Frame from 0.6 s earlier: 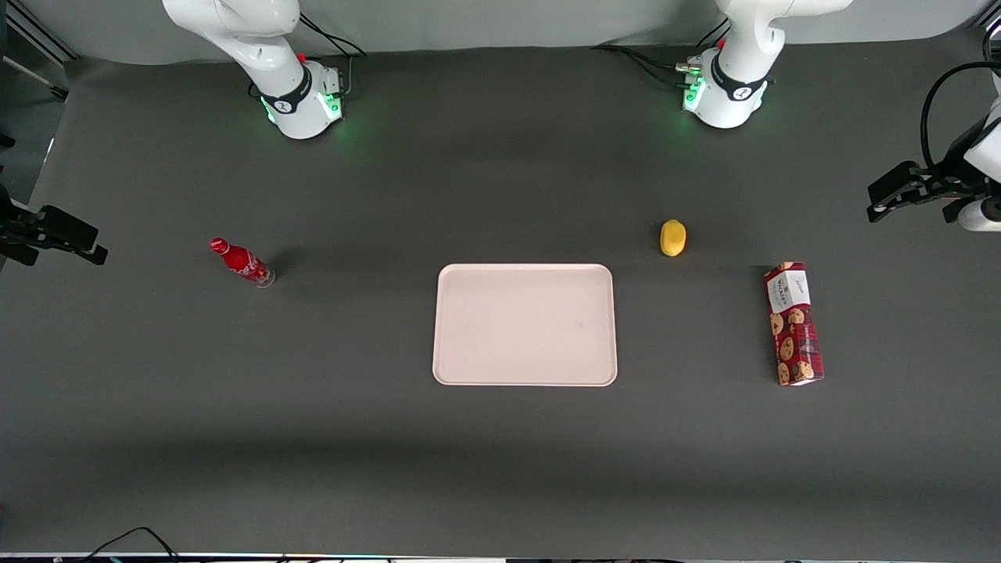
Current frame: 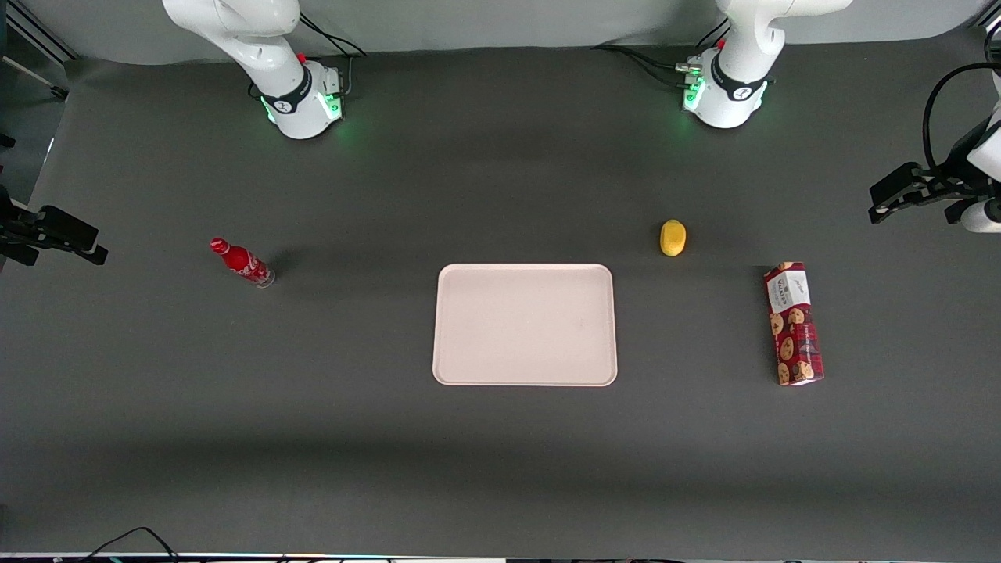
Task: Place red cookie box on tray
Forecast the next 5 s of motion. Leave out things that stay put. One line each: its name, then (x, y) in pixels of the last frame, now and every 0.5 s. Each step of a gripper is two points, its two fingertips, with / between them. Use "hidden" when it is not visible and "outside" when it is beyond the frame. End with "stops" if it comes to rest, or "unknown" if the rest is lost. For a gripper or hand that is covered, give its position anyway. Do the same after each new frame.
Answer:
red cookie box: (793, 322) (793, 322) (793, 322) (793, 322) (793, 322) (793, 322) (793, 322) (793, 322) (793, 322) (813, 317) (873, 276)
gripper: (873, 218)/(943, 218) (874, 217)/(943, 217) (860, 241)/(921, 237) (842, 270)/(897, 267) (812, 292)/(862, 291) (791, 301)/(837, 301) (779, 305)/(823, 306) (772, 311)/(815, 312) (776, 312)/(800, 313) (790, 311)/(798, 311) (865, 257)/(876, 258)

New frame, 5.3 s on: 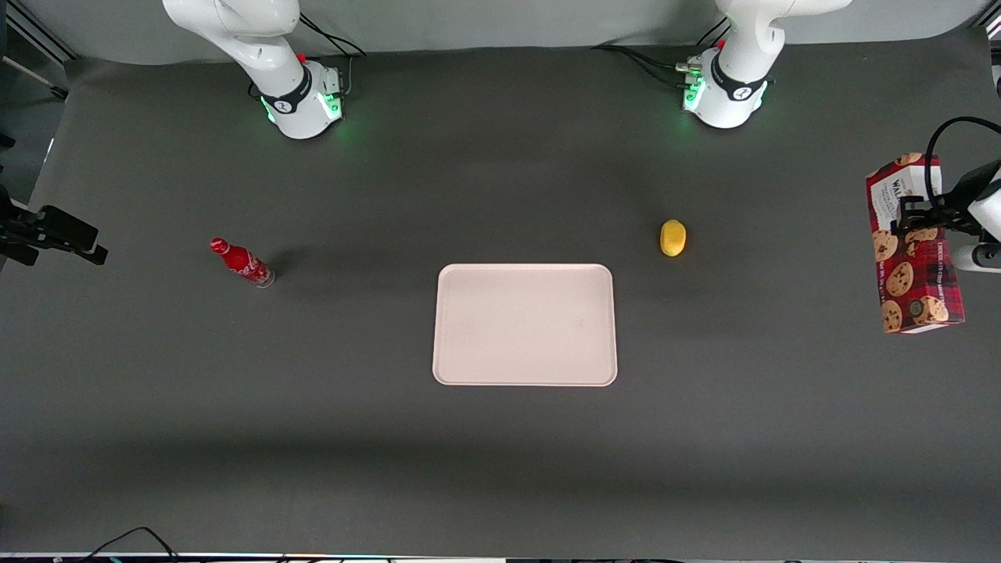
red cookie box: (915, 244) (874, 252) (733, 261) (627, 263) (606, 290) (598, 303) (595, 312) (592, 320) stops
gripper: (892, 229)/(905, 230) (857, 238)/(869, 238) (720, 248)/(732, 247) (612, 250)/(622, 249) (594, 279)/(603, 278) (587, 293)/(595, 292) (584, 306)/(592, 306) (578, 314)/(596, 312) (567, 315)/(608, 311) (586, 308)/(632, 308) (731, 250)/(790, 252)

